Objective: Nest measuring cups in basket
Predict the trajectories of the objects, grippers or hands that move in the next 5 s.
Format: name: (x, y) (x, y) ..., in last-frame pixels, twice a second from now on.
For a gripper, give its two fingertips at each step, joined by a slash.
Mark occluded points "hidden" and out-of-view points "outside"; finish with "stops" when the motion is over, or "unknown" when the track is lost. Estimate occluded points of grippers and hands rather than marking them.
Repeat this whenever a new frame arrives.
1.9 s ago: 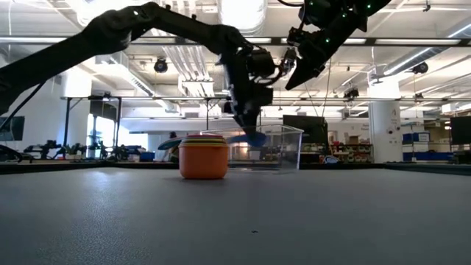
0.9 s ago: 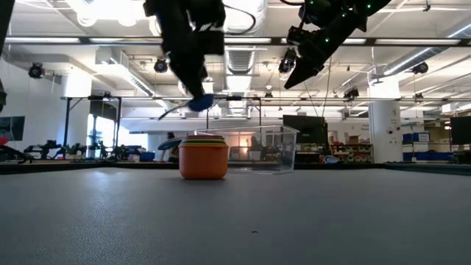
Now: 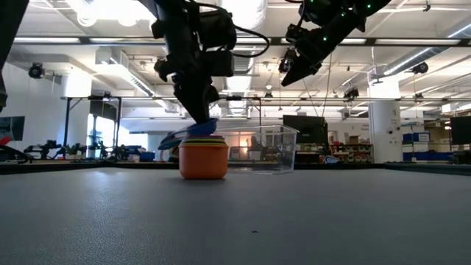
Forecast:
small blue measuring cup: (198, 130) (200, 137) (200, 137) (200, 137) (201, 137) (201, 137) stops
robot's left gripper: (205, 129)/(204, 128) (209, 117)/(205, 114) (181, 134)/(164, 132) (190, 140)/(170, 141) (200, 146)/(174, 148) (195, 167)/(170, 169) (180, 166)/(170, 166) (181, 154)/(173, 155) (183, 147)/(176, 149) (185, 165)/(178, 166) (187, 155)/(172, 157)

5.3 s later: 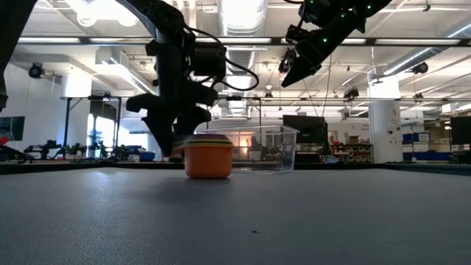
small blue measuring cup: (205, 137) (207, 137) (208, 133) (220, 98) (241, 93) (252, 118) (249, 130) (246, 141) stops
nested measuring cups with orange outer cup: (207, 156) (208, 155) (211, 149) (224, 112) (245, 105) (255, 129) (253, 141) (250, 153) stops
robot's left gripper: (184, 156)/(169, 156) (179, 159)/(171, 159) (183, 152)/(175, 153) (196, 111)/(190, 112) (224, 113)/(220, 114) (237, 137)/(232, 138) (232, 150)/(227, 150) (232, 136)/(226, 135) (224, 78)/(224, 77) (170, 19)/(170, 19) (113, 8)/(113, 8)
robot's right gripper: (282, 85)/(282, 85) (282, 84)/(282, 84) (281, 84)/(281, 84) (281, 84)/(281, 84) (282, 79)/(282, 79) (285, 77)/(285, 77) (286, 78)/(286, 78) (285, 75)/(285, 75) (286, 36)/(286, 36) (316, 26)/(316, 26) (336, 26)/(336, 26)

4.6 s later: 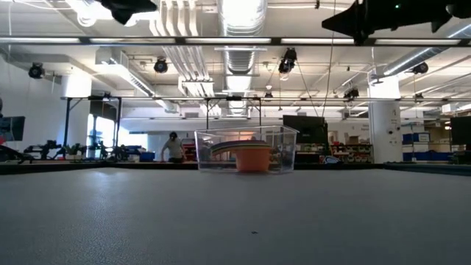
robot's left gripper: (162, 13)/(162, 13) (109, 10)/(109, 10) (103, 5)/(103, 5) (121, 43)/(121, 43) (124, 65)/(124, 65) stops
robot's right gripper: (319, 24)/(319, 24) (338, 28)/(338, 28) (368, 10)/(368, 10) (357, 63)/(357, 63) (357, 84)/(357, 84) (356, 91)/(356, 91) stops

